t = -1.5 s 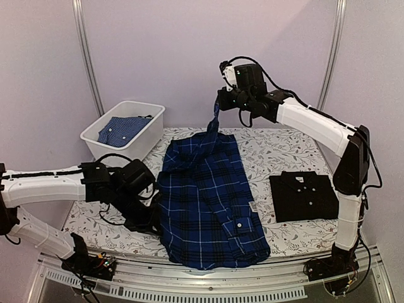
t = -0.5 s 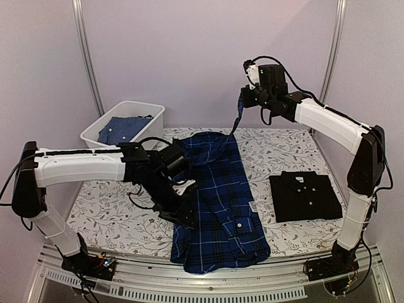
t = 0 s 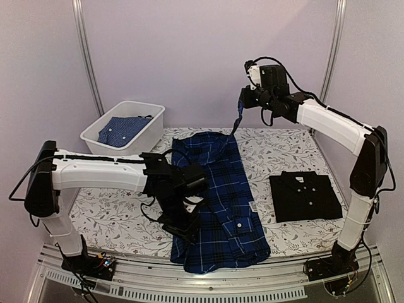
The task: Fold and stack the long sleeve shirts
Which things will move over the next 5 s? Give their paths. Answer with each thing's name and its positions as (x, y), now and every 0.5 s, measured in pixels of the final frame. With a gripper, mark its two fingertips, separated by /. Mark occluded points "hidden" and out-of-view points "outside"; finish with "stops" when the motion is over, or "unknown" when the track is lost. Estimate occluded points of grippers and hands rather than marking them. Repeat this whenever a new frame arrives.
robot's left gripper: (183, 239)/(196, 244) (199, 236)/(199, 236) (213, 241)/(215, 242) (199, 200)/(210, 199) (193, 159)/(200, 156) (193, 153)/(199, 151) (189, 150)/(196, 147) (188, 145)/(194, 142) (187, 150)/(194, 147) (192, 155)/(199, 153) (198, 158)/(201, 157)
robot's right gripper: (245, 92)/(245, 92) (247, 87)/(248, 87) (265, 82)/(265, 82) (252, 112)/(253, 112) (221, 149)/(221, 149) (219, 204)/(219, 204) (215, 216)/(215, 216) (205, 213)/(206, 213) (207, 220)/(214, 214) (228, 178)/(240, 177) (231, 175)/(244, 175)

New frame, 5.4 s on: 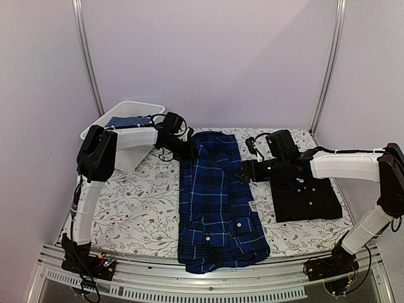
robot's left gripper: (198, 157)/(198, 157) (195, 150)/(195, 150) (188, 145)/(194, 143) (203, 153)/(204, 153) (202, 154)/(203, 154) (206, 149)/(208, 148) (200, 126)/(202, 125) (194, 153)/(196, 152) (188, 161)/(191, 159) (181, 165)/(188, 164) (178, 167)/(185, 166)
robot's right gripper: (232, 175)/(245, 175) (233, 177)/(246, 176) (228, 160)/(236, 161) (210, 157)/(214, 158) (217, 164)/(220, 165) (217, 161)/(221, 163) (216, 140)/(218, 142) (225, 143)/(227, 145) (230, 140)/(233, 144) (239, 145)/(245, 150) (236, 165)/(243, 168)

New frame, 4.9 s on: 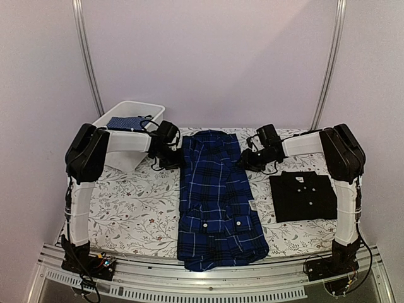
blue plaid shirt: (217, 205) (217, 202) (217, 197) stops
robot's left gripper: (178, 167)/(186, 166) (187, 164)/(187, 164) (187, 158)/(194, 157) (175, 158)/(187, 157) (176, 211)/(188, 212) (185, 211)/(185, 211) (188, 213)/(188, 213) (187, 213)/(188, 213) (187, 212)/(187, 212) (180, 216)/(191, 217) (159, 222)/(170, 220)
robot's right gripper: (236, 165)/(243, 167) (240, 167)/(243, 168) (238, 162)/(242, 163) (241, 179)/(252, 181) (236, 217)/(247, 218) (244, 220)/(255, 222) (216, 221)/(226, 222) (211, 221)/(218, 223) (216, 218)/(217, 218) (216, 223)/(226, 225) (245, 223)/(256, 225)

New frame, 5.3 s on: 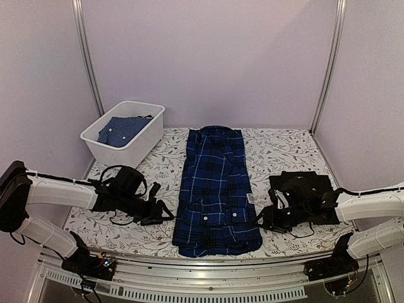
blue plaid shirt: (217, 196) (217, 196) (217, 196) (217, 196) (217, 195) (216, 188) (216, 176) (216, 170) (216, 170) (216, 168) (216, 166)
robot's left gripper: (163, 221)/(173, 218) (170, 223)/(179, 220) (175, 221)/(184, 217) (183, 219)/(190, 216) (187, 220)/(187, 220) (188, 209)/(188, 209) (188, 176)/(188, 176) (180, 177)/(189, 169) (176, 197)/(187, 192) (187, 194)/(188, 194) (195, 161)/(195, 161)
robot's right gripper: (252, 224)/(263, 227) (249, 221)/(258, 225) (247, 222)/(256, 226) (244, 220)/(252, 224) (245, 221)/(247, 222) (242, 207)/(242, 207) (245, 171)/(245, 171) (242, 169)/(251, 177) (243, 195)/(255, 200) (242, 192)/(245, 194) (236, 149)/(239, 152)

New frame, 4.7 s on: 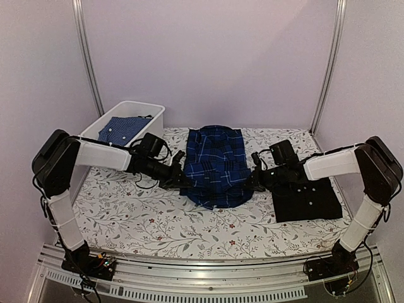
robot's left gripper: (191, 185)/(191, 185) (192, 158)/(194, 155) (192, 156)/(194, 153) (193, 156)/(195, 154) (194, 153)/(194, 153) (191, 154)/(197, 146) (178, 142)/(186, 136) (199, 164)/(200, 164) (206, 148)/(208, 147) (199, 152)/(204, 151) (195, 150)/(199, 149)
robot's right gripper: (241, 186)/(241, 186) (233, 144)/(241, 149) (240, 183)/(254, 183) (242, 191)/(250, 191) (237, 164)/(238, 164) (237, 154)/(247, 159) (242, 157)/(252, 159) (236, 176)/(245, 176) (231, 161)/(231, 161) (227, 144)/(230, 145) (236, 161)/(248, 164)

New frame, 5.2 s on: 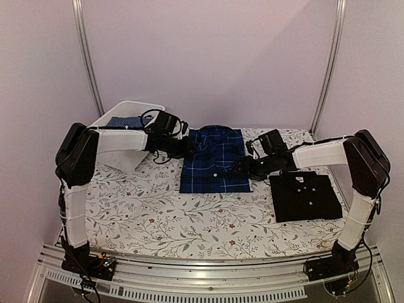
robot's left gripper: (192, 153)/(197, 152) (191, 151)/(195, 150) (190, 153)/(194, 152) (190, 157)/(194, 156) (192, 158)/(196, 157) (192, 159)/(196, 157) (192, 159)/(196, 158) (191, 159)/(196, 158) (188, 163)/(192, 162) (185, 164)/(190, 163) (182, 172)/(186, 171)
robot's right gripper: (232, 171)/(243, 175) (229, 173)/(236, 177) (226, 153)/(226, 154) (224, 151)/(224, 151) (221, 151)/(230, 156) (224, 153)/(227, 154) (214, 160)/(220, 162) (208, 156)/(217, 158) (224, 142)/(233, 144) (203, 149)/(207, 150) (217, 154)/(221, 157)

